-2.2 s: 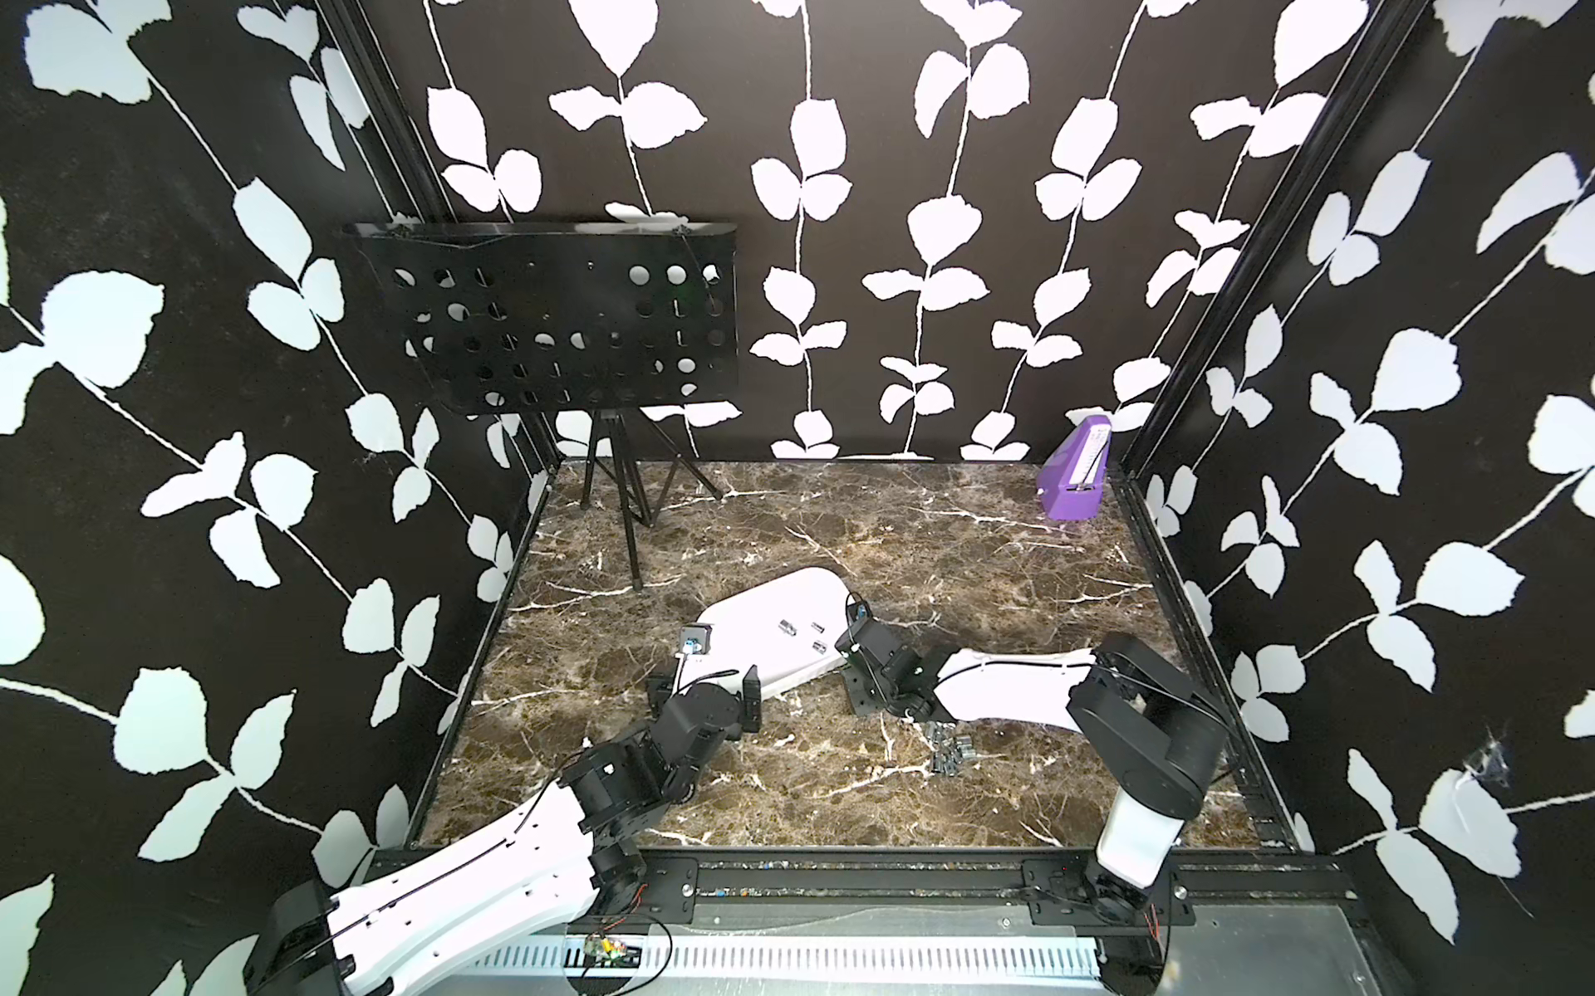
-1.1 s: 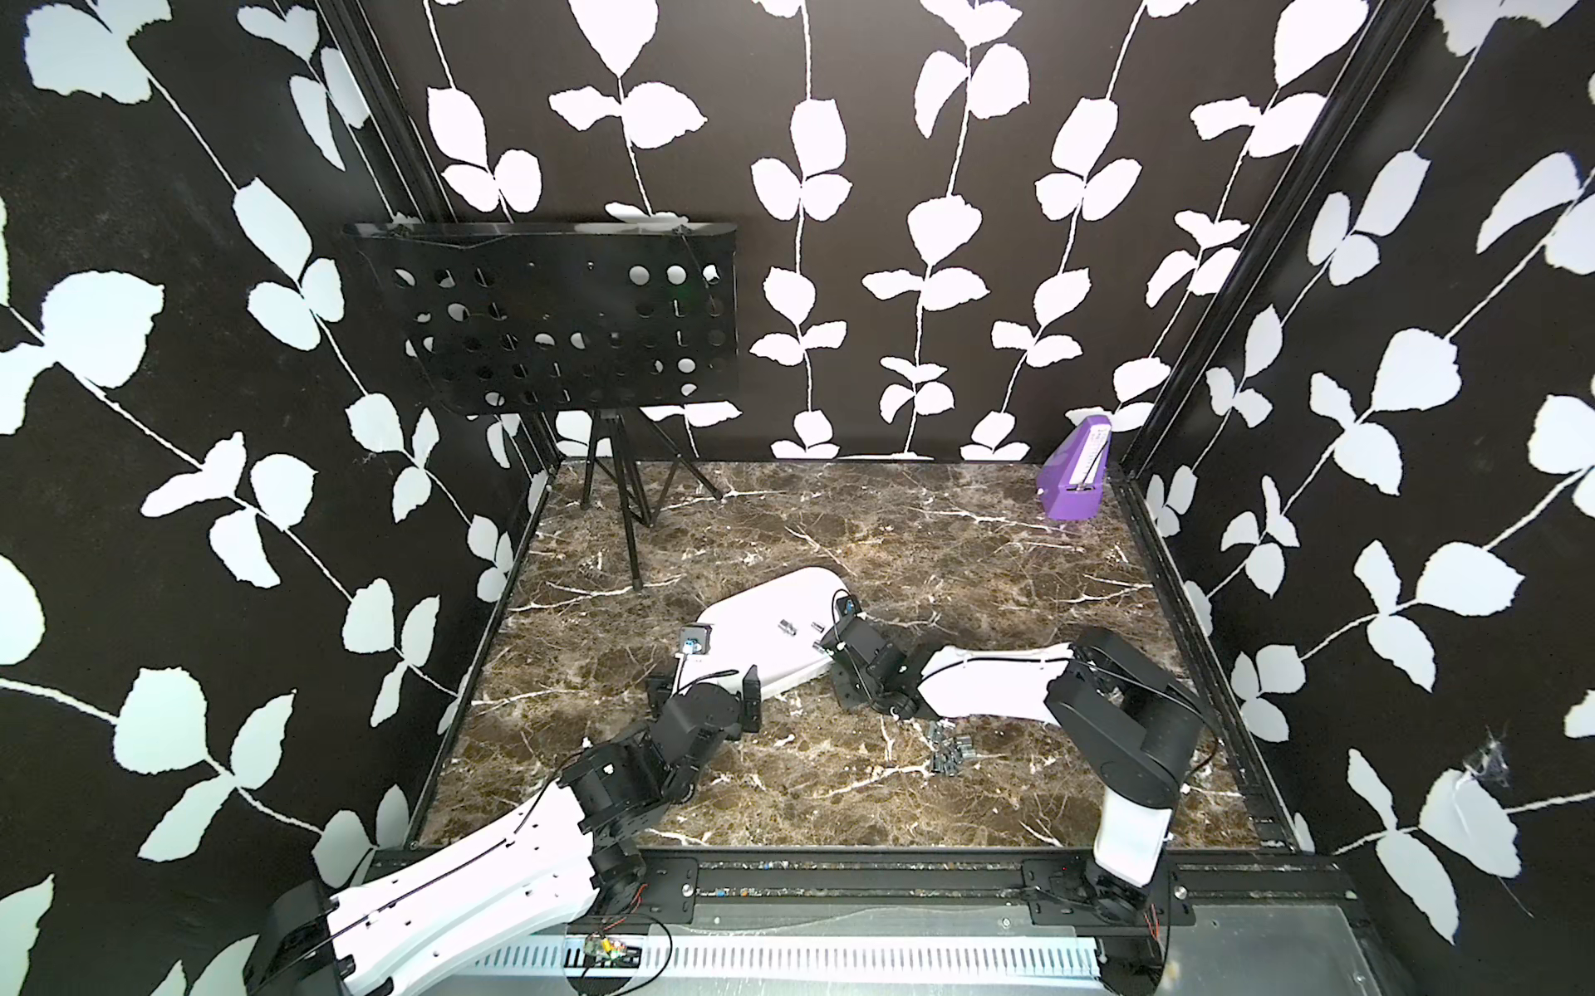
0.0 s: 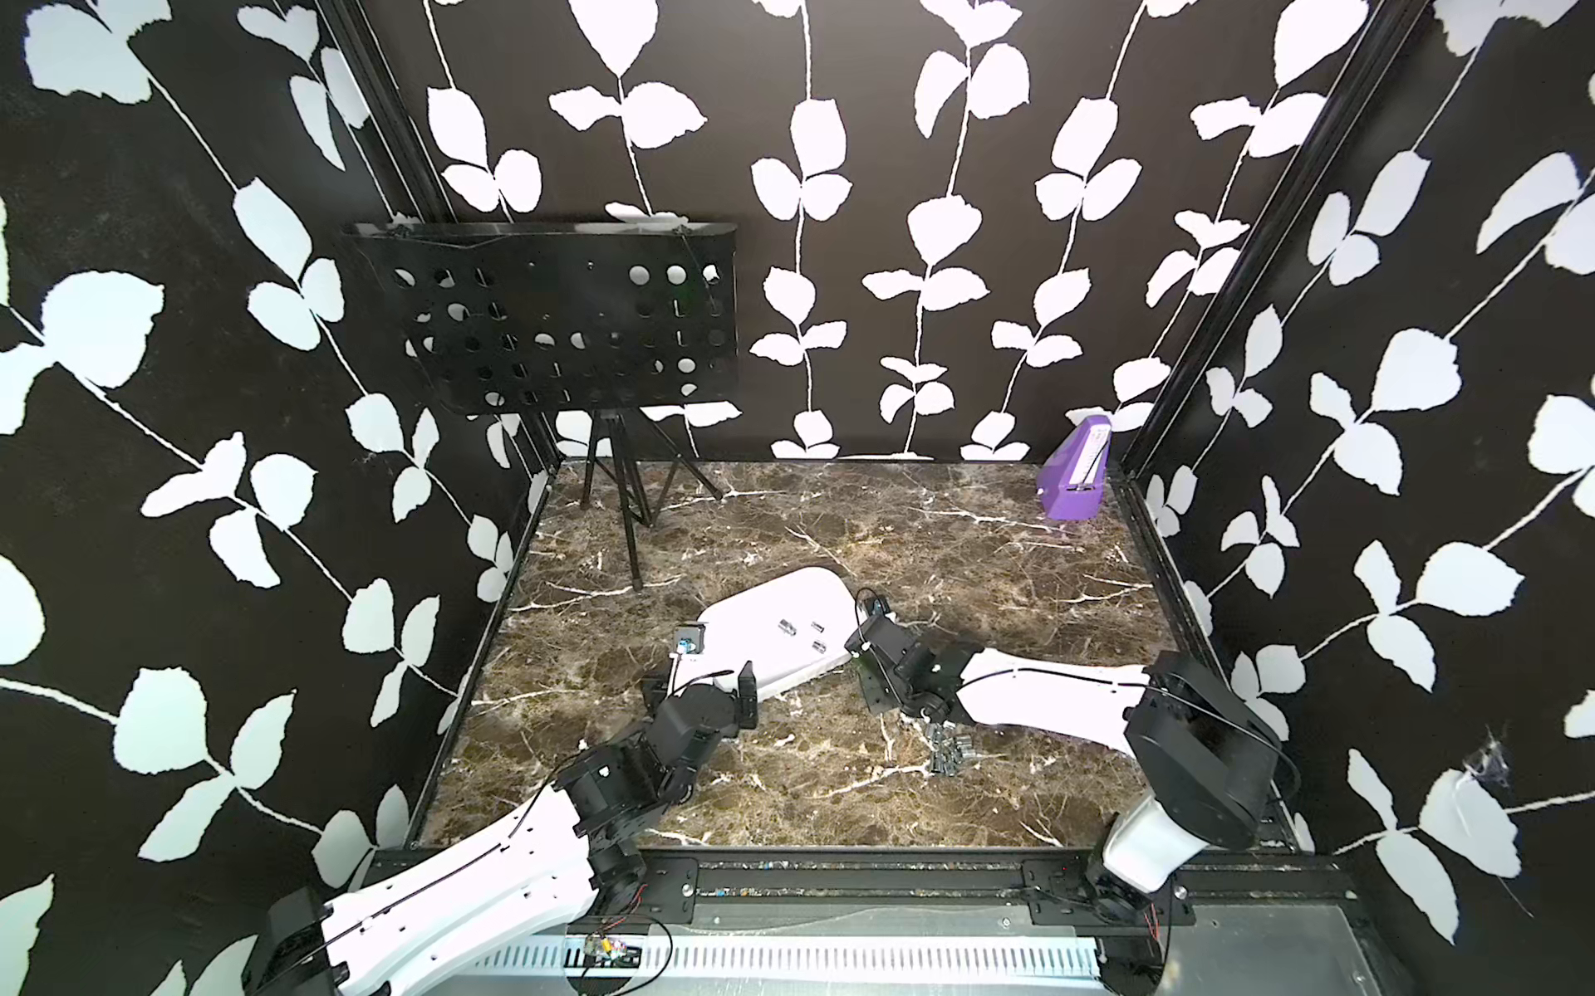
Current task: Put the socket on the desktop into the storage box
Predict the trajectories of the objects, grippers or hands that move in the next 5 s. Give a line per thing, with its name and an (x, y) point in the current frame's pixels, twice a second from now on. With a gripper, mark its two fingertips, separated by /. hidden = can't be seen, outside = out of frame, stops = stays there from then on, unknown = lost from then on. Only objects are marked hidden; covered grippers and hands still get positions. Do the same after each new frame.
robot's right gripper: (876, 674)/(884, 672) (850, 641)/(859, 639) (799, 618)/(809, 615) (796, 614)/(820, 606) (935, 672)/(962, 661) (943, 710)/(968, 700) (949, 711)/(974, 706) (955, 721)/(977, 717) stops

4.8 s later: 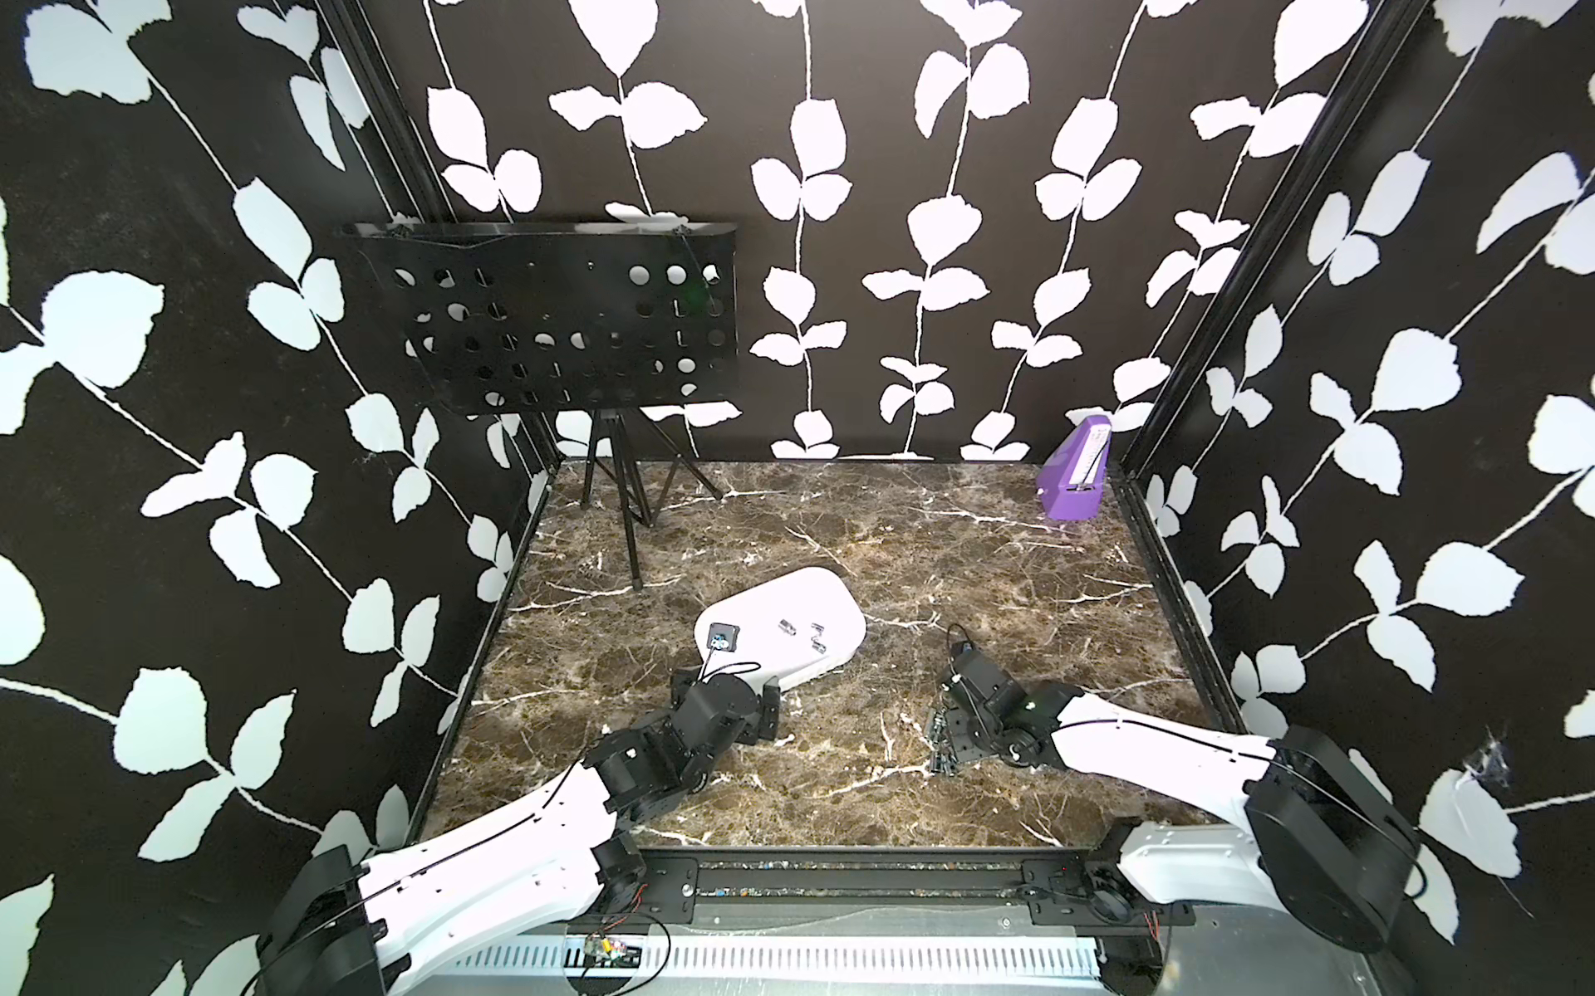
robot's right gripper: (955, 730)/(976, 726) (955, 730)/(976, 726) (953, 725)/(973, 723) (952, 720)/(966, 718) (955, 717)/(961, 716) (958, 705)/(963, 704) (940, 684)/(944, 684) (812, 630)/(817, 629) (785, 618)/(801, 616) (844, 632)/(866, 624) (940, 693)/(963, 685)

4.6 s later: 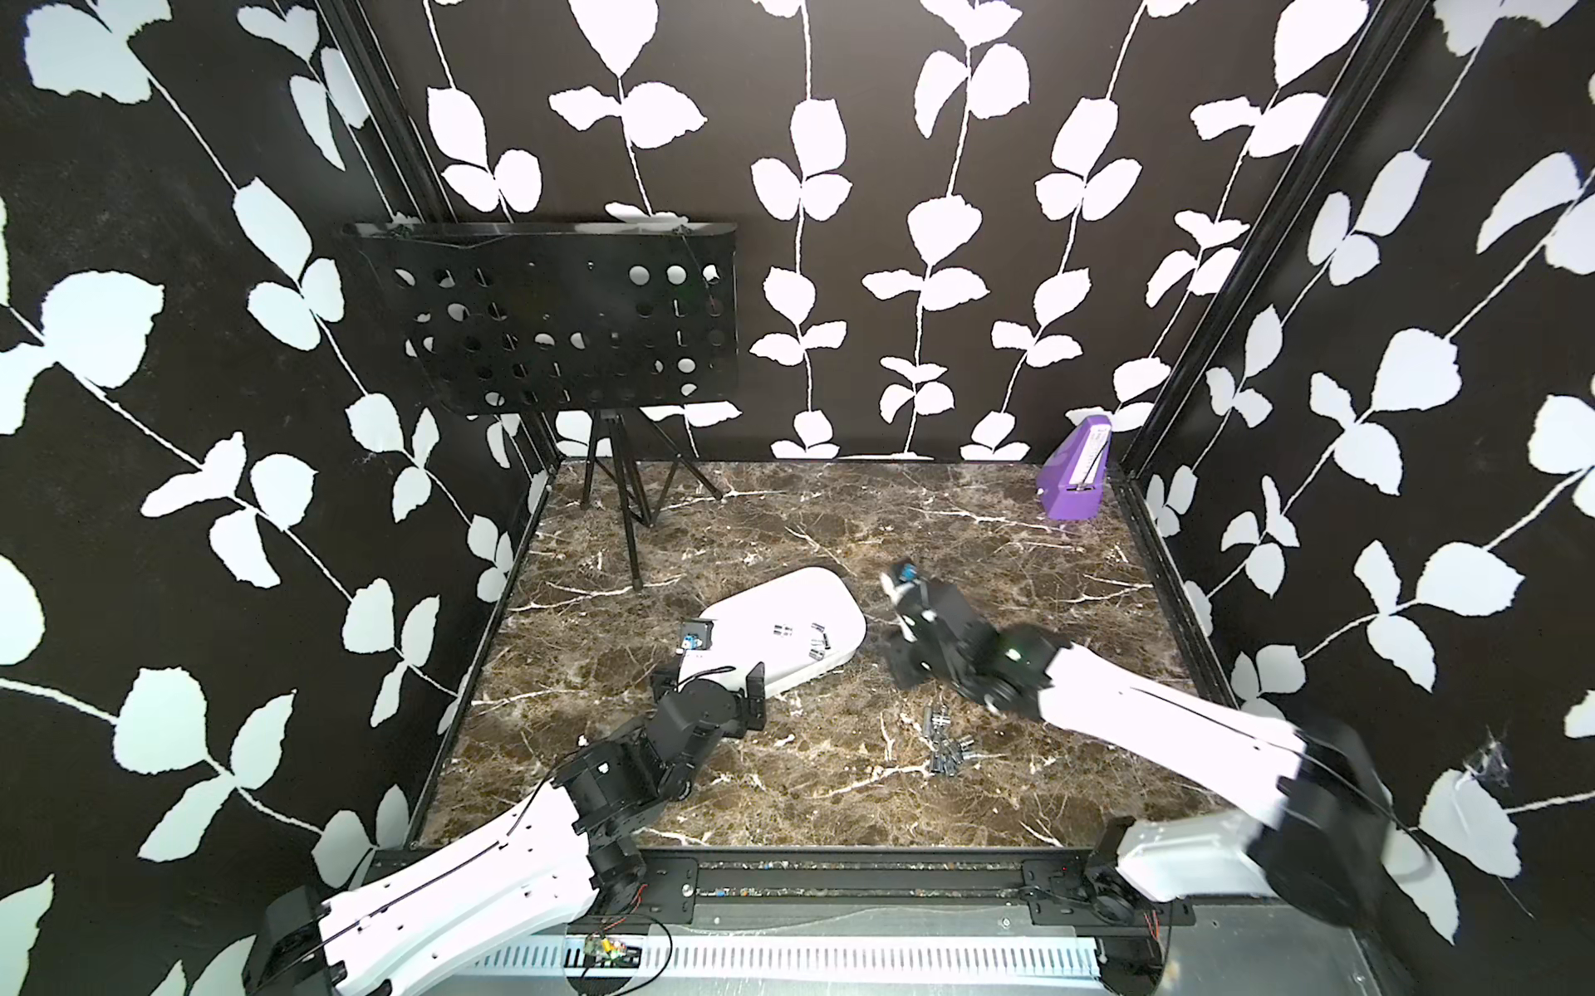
robot's left gripper: (697, 662)/(760, 666) (715, 667)/(776, 676) (734, 675)/(792, 689) (734, 675)/(793, 690) (734, 675)/(793, 690) (735, 675)/(794, 690) (735, 675)/(794, 690) (730, 671)/(788, 685) (675, 667)/(741, 668) (673, 666)/(739, 666) (686, 666)/(751, 670)
robot's right gripper: (878, 644)/(900, 635) (938, 699)/(961, 691) (933, 715)/(954, 708) (940, 714)/(953, 710) (938, 711)/(949, 708) (940, 713)/(949, 711) (939, 712)/(947, 710) (944, 694)/(949, 693) (933, 670)/(938, 669) (810, 613)/(814, 612) (785, 620)/(807, 613)

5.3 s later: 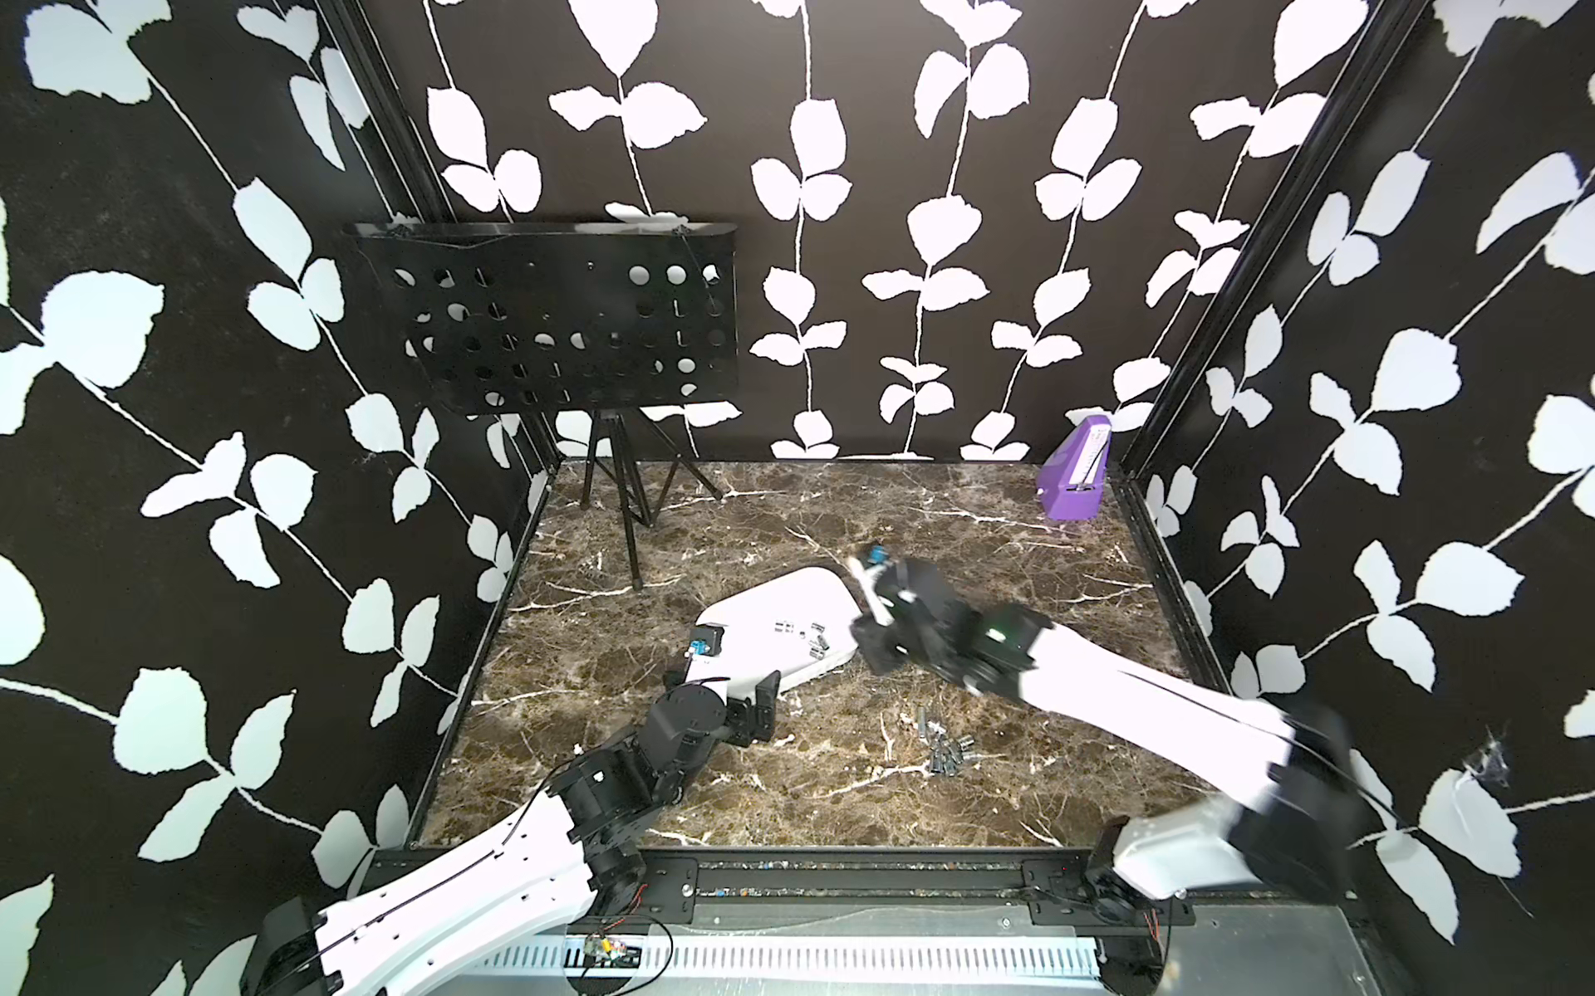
robot's left gripper: (715, 663)/(777, 675) (758, 679)/(813, 700) (769, 681)/(823, 703) (769, 681)/(823, 703) (769, 680)/(823, 702) (769, 679)/(823, 701) (769, 677)/(822, 699) (764, 669)/(819, 691) (764, 669)/(818, 690) (737, 661)/(795, 676) (681, 663)/(746, 665)
robot's right gripper: (847, 631)/(871, 620) (934, 709)/(960, 697) (931, 729)/(953, 717) (931, 730)/(950, 720) (935, 733)/(952, 725) (934, 729)/(952, 721) (933, 723)/(946, 718) (930, 718)/(945, 712) (929, 711)/(940, 707) (944, 705)/(952, 702) (885, 643)/(894, 641)

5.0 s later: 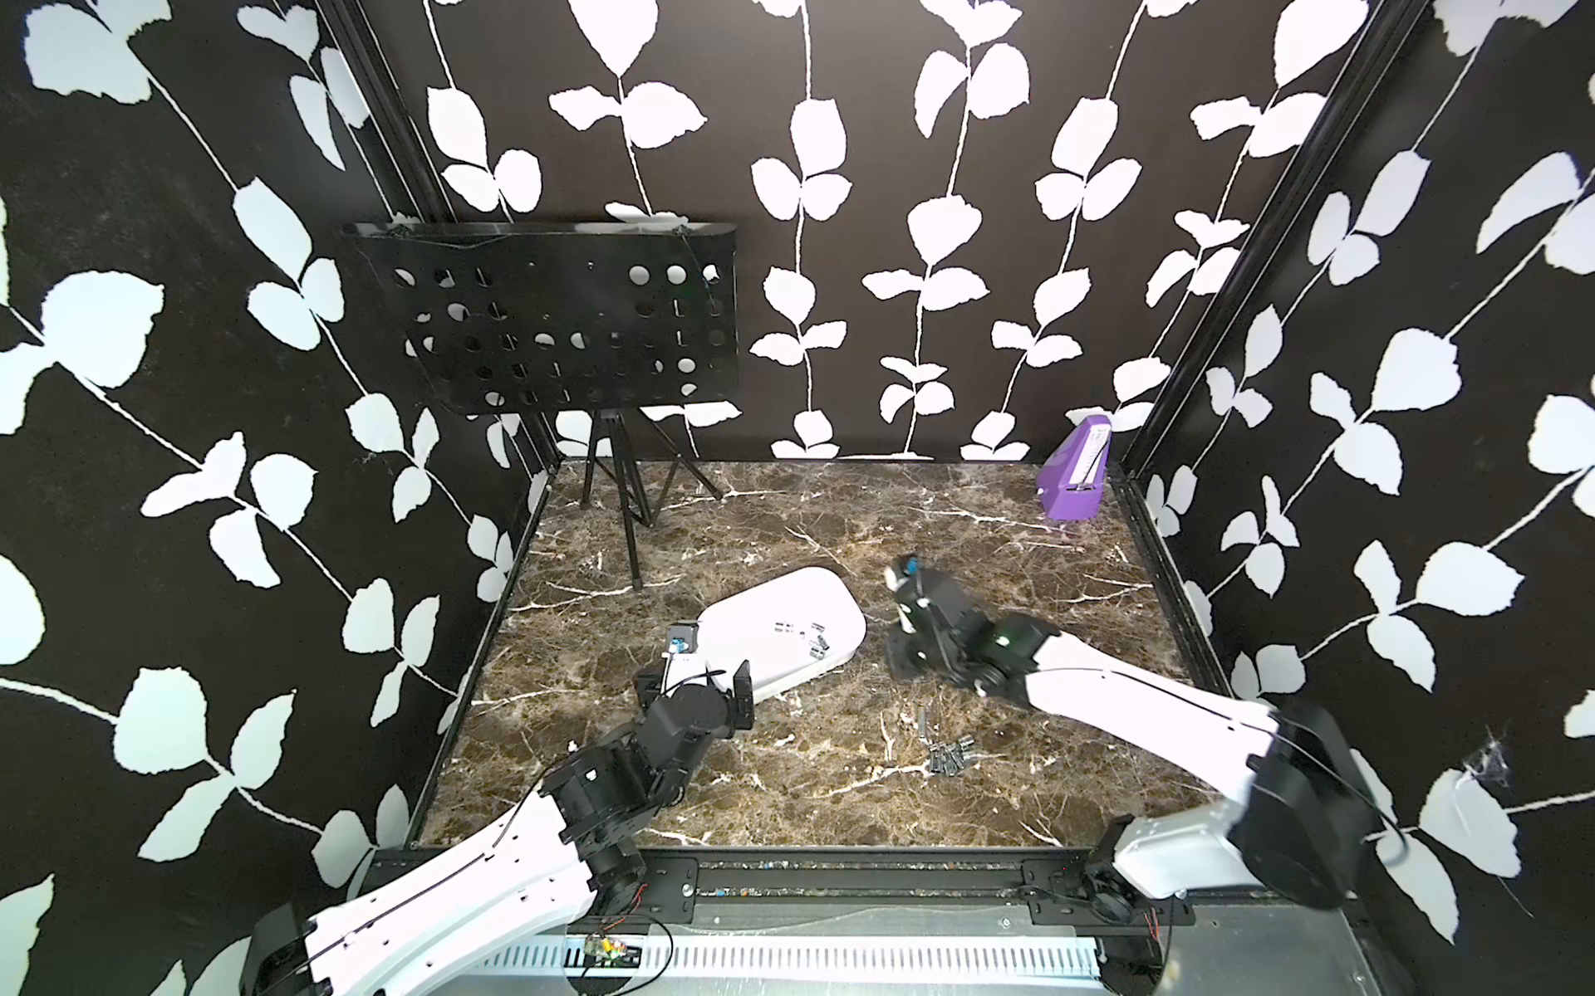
small metal socket: (922, 725) (922, 725) (922, 725) hidden hidden hidden hidden hidden hidden hidden (797, 635)
robot's left gripper: (681, 663)/(746, 665) (700, 663)/(763, 671) (726, 664)/(784, 679) (775, 684)/(825, 707) (782, 682)/(831, 706) (777, 676)/(828, 698) (771, 676)/(823, 696) (725, 666)/(784, 678) (677, 665)/(741, 667) stops
robot's right gripper: (885, 643)/(893, 641) (790, 612)/(801, 610) (802, 605)/(828, 599) (917, 695)/(941, 688) (908, 716)/(929, 711) (905, 717)/(923, 714) (912, 716)/(918, 716) (904, 720)/(908, 719) (810, 629)/(815, 628) (777, 607)/(781, 606) (798, 605)/(815, 600)

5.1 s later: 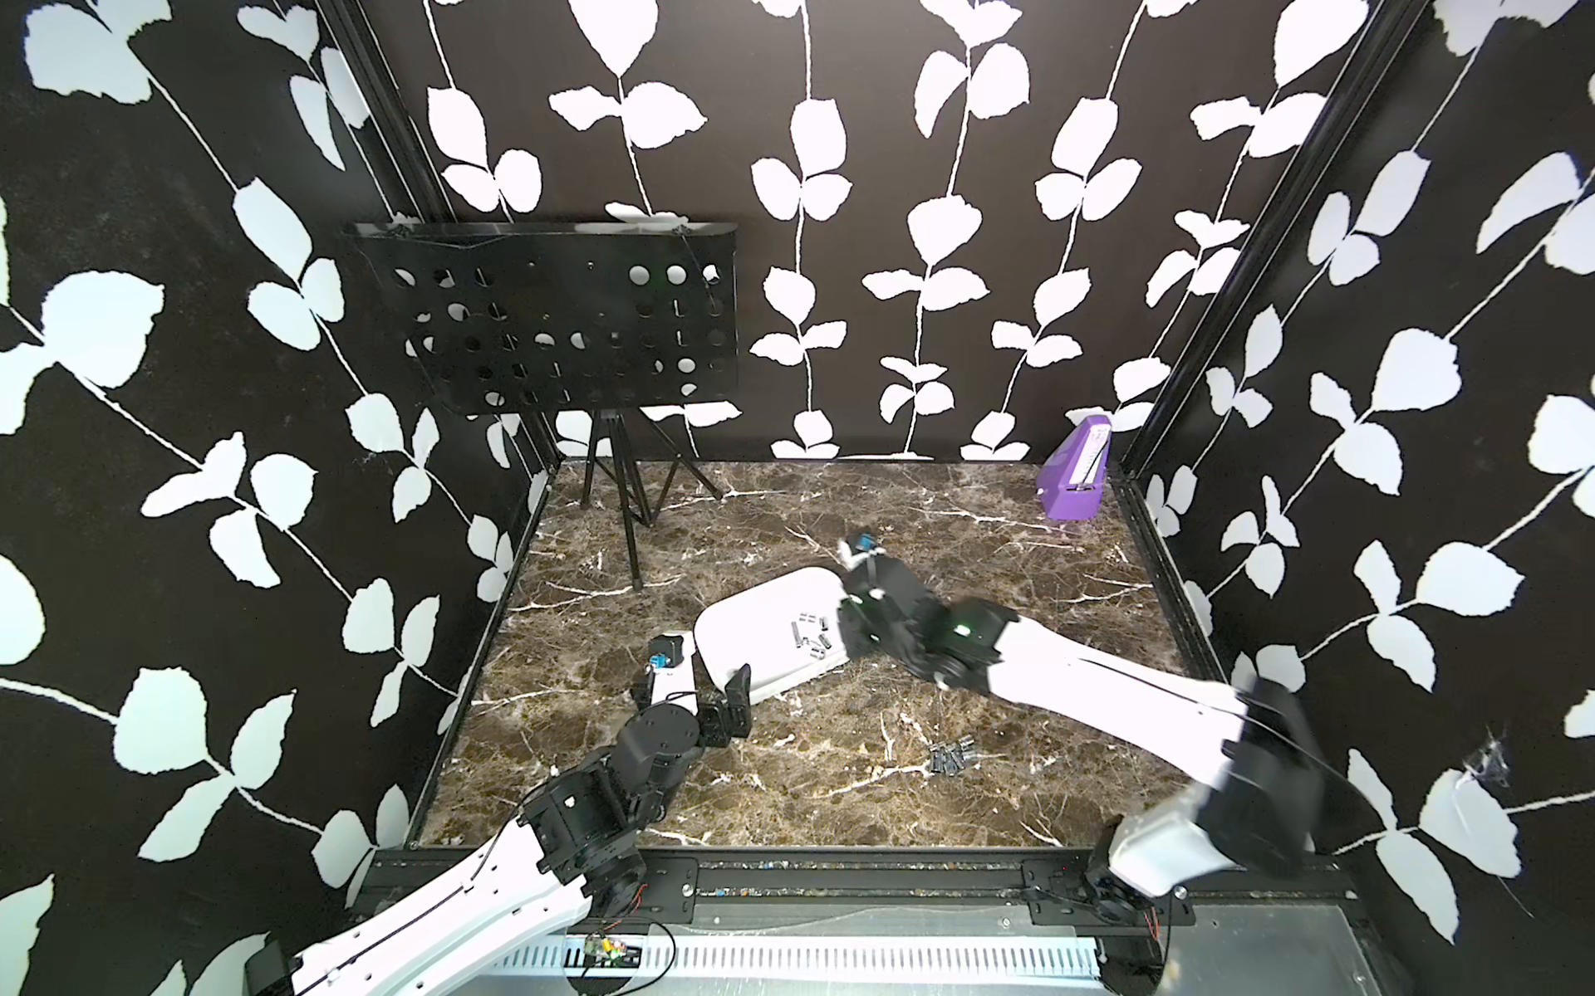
robot's left gripper: (684, 665)/(747, 669) (758, 679)/(809, 699) (791, 691)/(838, 715) (792, 689)/(840, 714) (792, 689)/(840, 713) (792, 689)/(840, 713) (792, 689)/(840, 713) (792, 689)/(840, 713) (792, 689)/(840, 713) (792, 689)/(840, 713) (759, 664)/(814, 683)
robot's right gripper: (837, 609)/(857, 604) (948, 715)/(977, 704) (950, 729)/(975, 722) (953, 740)/(977, 734) (957, 749)/(978, 743) (956, 750)/(975, 745) (955, 750)/(973, 746) (954, 748)/(972, 744) (953, 746)/(970, 742) (954, 742)/(965, 740) (955, 710)/(967, 708)

